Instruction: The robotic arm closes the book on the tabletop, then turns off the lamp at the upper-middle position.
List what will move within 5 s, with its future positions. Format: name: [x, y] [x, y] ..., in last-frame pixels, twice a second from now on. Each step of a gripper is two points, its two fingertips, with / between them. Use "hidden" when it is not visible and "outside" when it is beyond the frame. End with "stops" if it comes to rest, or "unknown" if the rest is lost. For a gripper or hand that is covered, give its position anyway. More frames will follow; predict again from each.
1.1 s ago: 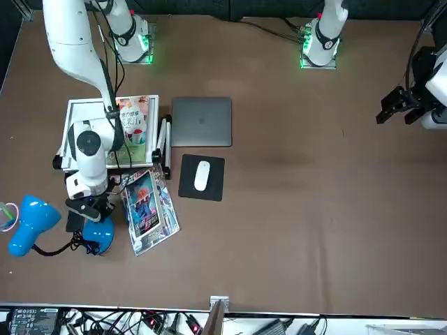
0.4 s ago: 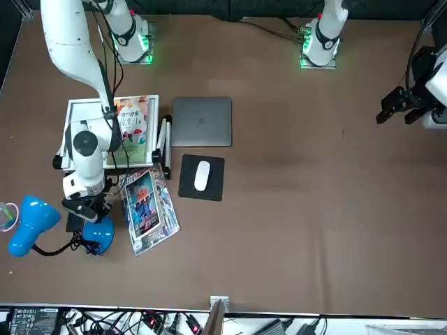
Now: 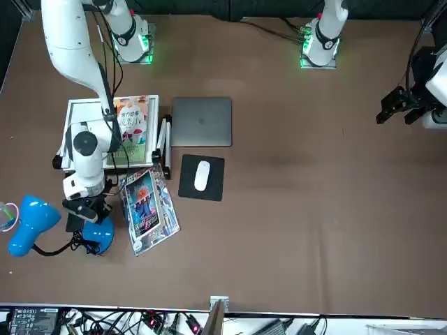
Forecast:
left gripper: [98, 223]/[101, 223] [98, 223]/[101, 223] [99, 222]/[102, 221] [102, 219]/[104, 218] [106, 217]/[109, 216] [109, 217]/[112, 215] [111, 215]/[114, 213] [109, 194]/[112, 192] [104, 164]/[107, 162] [100, 134]/[103, 132] [79, 122]/[82, 120]

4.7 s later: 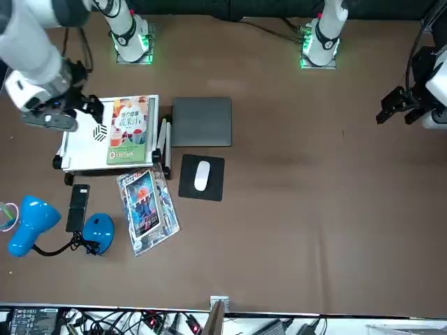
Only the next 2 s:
left gripper: [98, 124]/[101, 121] [70, 121]/[72, 119] [61, 121]/[63, 118] stops

